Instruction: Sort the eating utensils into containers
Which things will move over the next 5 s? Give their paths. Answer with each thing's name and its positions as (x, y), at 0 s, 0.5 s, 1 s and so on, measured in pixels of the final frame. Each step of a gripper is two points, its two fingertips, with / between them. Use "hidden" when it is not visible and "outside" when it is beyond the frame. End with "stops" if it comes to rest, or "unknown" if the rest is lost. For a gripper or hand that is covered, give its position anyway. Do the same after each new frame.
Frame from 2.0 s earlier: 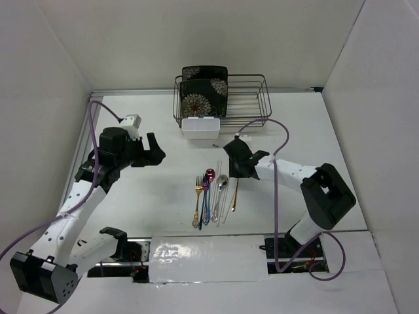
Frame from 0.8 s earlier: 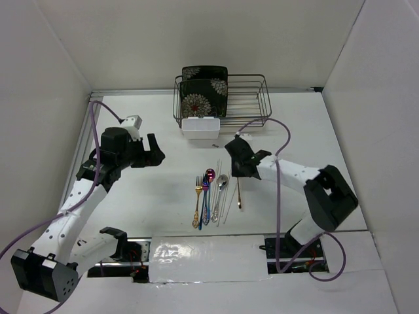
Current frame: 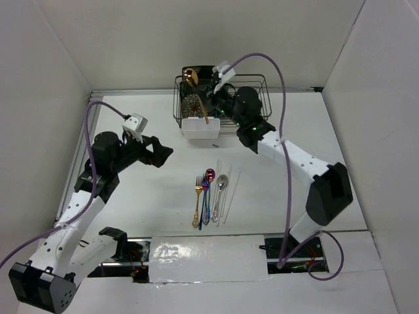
gold spoon: (197, 92) (182, 97) (181, 103) (181, 109) (180, 114) stops
robot's left gripper: (154, 139)/(172, 148) (153, 137)/(171, 147) (149, 137)/(169, 147) (148, 136)/(168, 146) (149, 136)/(168, 147) (150, 137)/(169, 148) (153, 145)/(171, 150) (147, 151)/(166, 154) stops
robot's right gripper: (194, 87)/(194, 87) (179, 92)/(179, 92) (171, 100)/(171, 100) (178, 110)/(178, 110) (177, 116)/(184, 109) (188, 104)/(198, 98) (222, 146)/(232, 147) (218, 183)/(225, 184) (213, 184)/(220, 185) (217, 187)/(224, 187) (219, 188)/(222, 188)

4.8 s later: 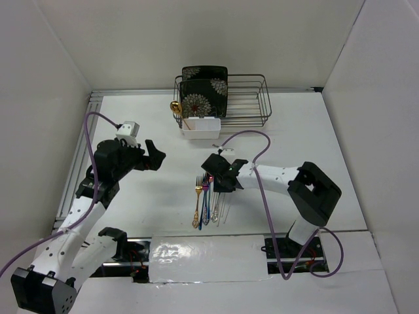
silver spoon: (219, 196) (219, 191) (218, 166) (214, 112) (189, 96) (185, 104) (183, 109) (183, 113) (181, 117) stops
robot's left gripper: (145, 150)/(164, 153) (144, 150)/(164, 152) (142, 148)/(162, 152) (147, 144)/(166, 149) (146, 142)/(165, 146) (142, 142)/(162, 146) (142, 141)/(162, 146) (140, 140)/(160, 145) (144, 134)/(163, 140) (145, 128)/(165, 133) (148, 138)/(167, 142)
robot's right gripper: (219, 189)/(223, 189) (220, 190)/(223, 190) (220, 180)/(220, 180) (212, 97)/(212, 97) (183, 94)/(183, 94) (180, 104)/(180, 104) (178, 110)/(178, 110) (178, 114)/(179, 111) (181, 116)/(185, 105) (202, 108)/(215, 101) (211, 173)/(218, 173)

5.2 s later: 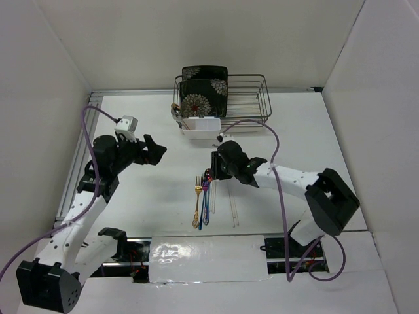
iridescent spoon with blue handle: (208, 190) (208, 190) (208, 190) (208, 190) (206, 188) (206, 174) (202, 165) (199, 164) (198, 162) (199, 150) (200, 148)
robot's left gripper: (147, 143)/(165, 147) (144, 145)/(163, 149) (145, 145)/(164, 149) (145, 145)/(164, 148) (145, 145)/(164, 148) (158, 145)/(174, 151) (177, 143)/(186, 153) (188, 139)/(194, 148) (194, 142)/(194, 142) (191, 129)/(191, 129) (194, 127)/(194, 127)
robot's right gripper: (210, 173)/(216, 173) (209, 172)/(213, 171) (209, 170)/(213, 169) (210, 171)/(214, 170) (211, 170)/(211, 170) (211, 152)/(211, 152) (202, 139)/(202, 139) (194, 136)/(194, 136) (194, 138)/(194, 138) (199, 138)/(211, 127) (195, 148)/(203, 140)

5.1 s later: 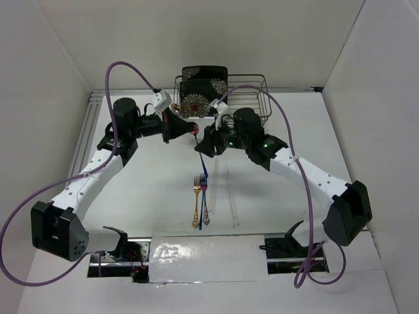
iridescent spoon with blue handle: (200, 148) (201, 139) (195, 112) (188, 104) (186, 107) (182, 117) stops
robot's left gripper: (194, 127)/(194, 127) (187, 118)/(196, 134) (140, 107)/(159, 109) (132, 123)/(150, 121) (132, 121)/(151, 121) (132, 120)/(150, 121) (136, 121)/(154, 124) (138, 145)/(155, 143) (140, 148)/(156, 145) stops
robot's right gripper: (195, 148)/(201, 142) (199, 138)/(199, 138) (191, 106)/(191, 106) (184, 104)/(184, 104) (183, 103)/(183, 103) (179, 112)/(187, 103) (198, 116)/(211, 108) (202, 181)/(211, 178) (203, 180)/(210, 176) (202, 177)/(208, 174) (202, 180)/(207, 177)

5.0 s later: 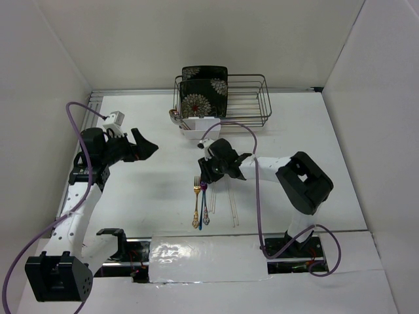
ornate purple fork: (205, 199) (208, 195) (211, 172) (205, 110) (202, 103) (202, 102) (202, 112) (198, 117) stops
blue fork: (202, 201) (207, 198) (211, 177) (204, 114) (202, 106) (202, 105) (202, 112) (198, 116) (195, 117) stops
robot's left gripper: (140, 147)/(157, 146) (141, 148)/(157, 147) (140, 146)/(157, 146) (145, 139)/(161, 142) (147, 132)/(162, 138) (146, 131)/(161, 138) (145, 128)/(160, 135) (144, 129)/(160, 136) (144, 130)/(160, 138) (143, 129)/(159, 136) (140, 137)/(157, 138)
robot's right gripper: (202, 180)/(207, 176) (202, 177)/(202, 177) (205, 158)/(205, 158) (205, 77)/(205, 77) (197, 79)/(197, 79) (198, 79)/(198, 79) (198, 89)/(198, 89) (195, 102)/(196, 101) (189, 116)/(198, 104) (192, 110)/(206, 98) (201, 179)/(215, 173)

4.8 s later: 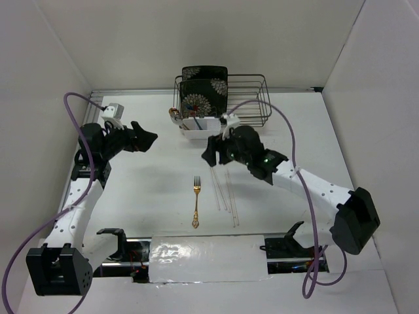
ornate gold fork: (196, 201) (196, 201) (196, 201) (198, 201) (204, 179) (208, 101) (206, 103) (205, 113) (204, 116) (198, 117) (194, 118)
robot's left gripper: (139, 131)/(156, 134) (141, 139)/(157, 141) (142, 141)/(158, 144) (142, 141)/(159, 144) (143, 141)/(159, 145) (144, 141)/(161, 143) (142, 132)/(159, 136) stops
robot's right gripper: (202, 155)/(216, 149) (195, 185)/(207, 176) (193, 185)/(202, 177) (195, 183)/(197, 181) (197, 162)/(197, 162) (212, 73)/(212, 73) (203, 84)/(203, 84) (202, 98)/(202, 98) (201, 101)/(201, 101) (196, 104)/(196, 104) (188, 119)/(196, 110)

